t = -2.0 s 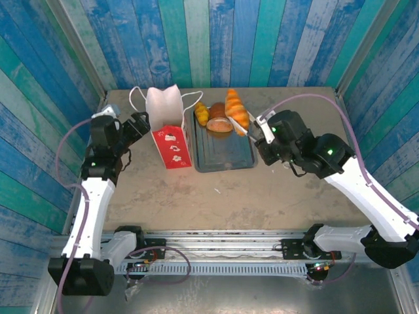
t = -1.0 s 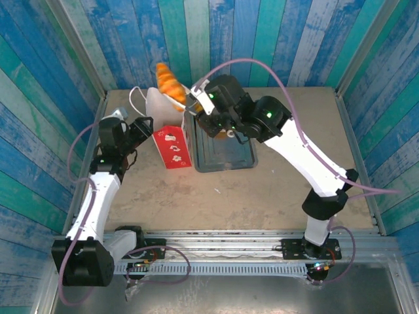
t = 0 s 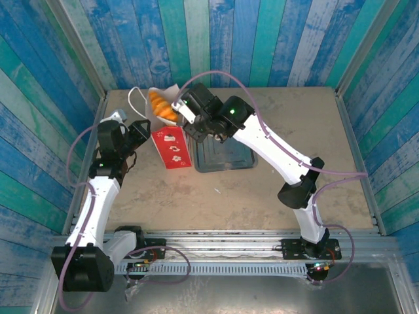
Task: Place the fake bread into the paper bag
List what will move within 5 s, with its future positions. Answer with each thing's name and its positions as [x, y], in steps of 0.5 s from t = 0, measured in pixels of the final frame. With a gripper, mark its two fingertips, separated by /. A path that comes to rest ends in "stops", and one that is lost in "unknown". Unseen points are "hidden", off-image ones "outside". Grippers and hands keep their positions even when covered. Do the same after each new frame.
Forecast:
large striped croissant: [163, 108] [170, 124] [170, 126] stops
oval sesame bread: hidden hidden hidden [219, 126] [219, 126] [219, 126] [219, 125] [219, 125] [219, 125] [220, 122] [223, 104]
white-tipped tongs: [185, 122] [186, 124] [197, 118] [208, 111] [248, 121] [254, 139] [247, 141] [239, 137] [235, 135] [238, 133] [240, 124]
robot's left gripper: [142, 127]/[149, 122] [142, 127]/[149, 122] [142, 127]/[149, 122] [140, 127]/[151, 119] [122, 127]/[141, 116] [122, 149]/[139, 139] [121, 151]/[137, 141] [122, 154]/[138, 143] [119, 154]/[136, 143] [118, 154]/[135, 143] [111, 138]/[129, 126]
robot's right gripper: [188, 130]/[196, 120] [190, 134]/[201, 120] [190, 130]/[202, 116] [201, 121]/[215, 108] [252, 123]/[269, 114] [257, 149]/[269, 138] [247, 148]/[254, 134] [241, 140]/[248, 126] [241, 140]/[247, 128] [243, 137]/[247, 128] [250, 127]/[257, 119]

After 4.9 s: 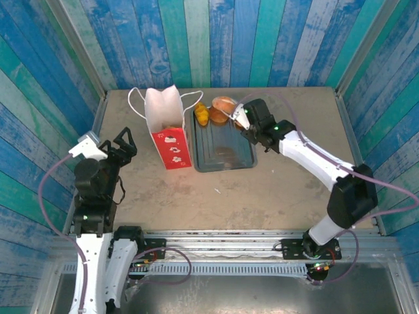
oval sesame bread: [225, 105] [212, 99] [200, 92] [187, 88] [177, 94] [167, 100] [166, 99] [169, 101] [172, 121] stops
white-tipped tongs: [242, 125] [231, 121] [220, 117] [209, 115] [199, 118] [189, 121] [185, 120] [187, 120] [185, 117] [195, 111] [225, 106]
robot's left gripper: [110, 140]/[128, 129] [122, 130]/[138, 116] [135, 129]/[148, 114] [142, 124]/[150, 115] [145, 127]/[151, 121] [145, 127]/[150, 122] [146, 126]/[149, 122] [146, 126]/[149, 122] [146, 126]/[149, 123] [146, 127]/[151, 122] [136, 124]/[145, 117]
robot's right gripper: [248, 127]/[255, 119] [255, 120]/[264, 113] [234, 119]/[244, 111] [208, 122]/[217, 114] [189, 128]/[197, 120] [183, 131]/[189, 123] [188, 125]/[196, 116] [189, 124]/[199, 113] [187, 125]/[198, 113] [191, 117]/[204, 105] [227, 111]/[243, 100]

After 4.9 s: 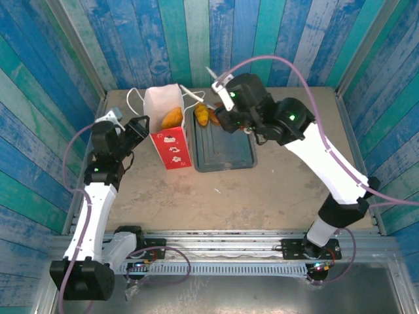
oval sesame bread: hidden [240, 116] [240, 116] [239, 116] [239, 116] [238, 116] [241, 112] [243, 101] [224, 99] [194, 104] [163, 109]
white-tipped tongs: [217, 103] [256, 116] [251, 122] [249, 122] [246, 121] [244, 120] [248, 119] [254, 115] [240, 115] [214, 117] [187, 119]
robot's left gripper: [140, 125]/[148, 118] [121, 126]/[135, 117] [123, 138]/[141, 127] [121, 140]/[139, 129] [121, 140]/[139, 130] [121, 140]/[139, 130] [121, 141]/[139, 130] [122, 137]/[139, 125] [133, 131]/[150, 118] [138, 125]/[151, 115] [139, 124]/[147, 118]
robot's right gripper: [216, 112]/[231, 100] [254, 122]/[270, 115] [249, 131]/[263, 126] [245, 125]/[258, 120] [243, 128]/[255, 123] [244, 128]/[254, 123] [246, 127]/[254, 124] [254, 120]/[262, 117] [243, 115]/[252, 111] [201, 118]/[208, 113] [189, 127]/[195, 121]

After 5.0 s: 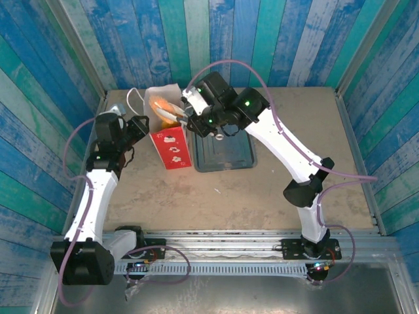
oval sesame bread: [163, 109] [165, 114] [166, 118] hidden hidden hidden hidden hidden hidden hidden hidden
white-tipped tongs: [187, 119] [189, 124] [190, 128] [190, 124] [215, 115] [241, 107] [256, 119] [247, 128] [237, 126] [233, 126] [232, 125]
robot's left gripper: [139, 124]/[147, 118] [140, 123]/[145, 119] [141, 122]/[144, 120] [141, 122]/[145, 120] [138, 123]/[147, 117] [125, 126]/[141, 116] [111, 133]/[132, 125] [110, 140]/[133, 133] stops
robot's right gripper: [189, 127]/[195, 122] [193, 133]/[199, 127] [191, 135]/[199, 127] [190, 132]/[200, 123] [200, 123]/[210, 114] [239, 115]/[252, 108] [255, 131]/[268, 126] [244, 135]/[255, 127] [236, 132]/[248, 123] [233, 131]/[245, 122] [231, 130]/[241, 122]

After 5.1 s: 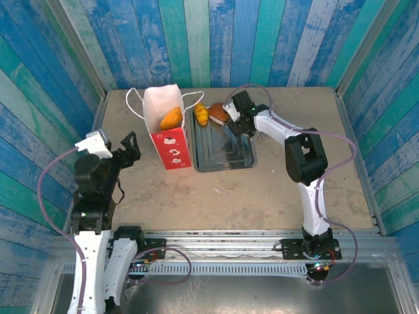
round brown bun: [219, 113] [228, 107] [236, 102] [245, 96] [207, 85] [172, 86] [165, 92] [171, 105] [177, 117] stops
white-tipped tongs: [232, 125] [243, 123] [254, 121] [264, 120] [233, 109] [196, 106] [187, 108] [185, 113] [183, 118] [201, 110] [219, 102]
robot's left gripper: [111, 141]/[133, 133] [113, 140]/[134, 131] [127, 133]/[144, 120] [134, 127]/[148, 114] [137, 124]/[148, 114] [141, 120]/[146, 115] [141, 119]/[144, 117] [141, 119]/[143, 117] [142, 120]/[144, 118] [139, 123]/[148, 114] [120, 125]/[137, 113]
robot's right gripper: [232, 130]/[241, 123] [241, 125]/[249, 120] [257, 122]/[267, 118] [263, 126]/[273, 121] [232, 118]/[242, 111] [195, 114]/[204, 107] [185, 117]/[194, 109] [184, 124]/[194, 114] [184, 124]/[197, 112] [185, 119]/[199, 107] [219, 111]/[235, 102]

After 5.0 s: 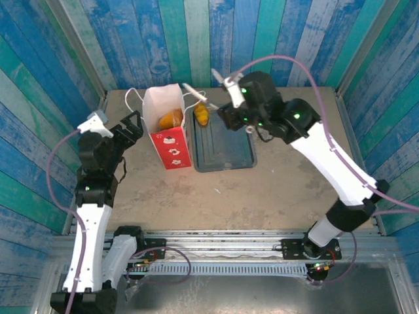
yellow twisted bread: [201, 114] [201, 114] [201, 114] [201, 114] [202, 114] [203, 115] [215, 113] [230, 111] [225, 108] [191, 102] [162, 99]
white-tipped tongs: [219, 102] [242, 117] [222, 115] [213, 115] [211, 118] [212, 121] [225, 121] [244, 125] [242, 126] [212, 119] [185, 114]
robot's left gripper: [121, 125]/[138, 113] [112, 141]/[128, 128] [109, 141]/[126, 128] [111, 142]/[127, 128] [112, 142]/[129, 128] [112, 142]/[129, 128] [116, 132]/[131, 118] [126, 131]/[142, 117] [133, 127]/[146, 115] [139, 123]/[145, 116] [141, 123]/[144, 120]
robot's right gripper: [218, 111]/[234, 101] [250, 125]/[265, 123] [216, 123]/[230, 120] [212, 123]/[225, 119] [209, 126]/[220, 122] [212, 128]/[219, 125] [223, 127]/[230, 125] [248, 132]/[256, 129] [252, 132]/[261, 129] [214, 113]/[223, 107] [187, 122]/[194, 115]

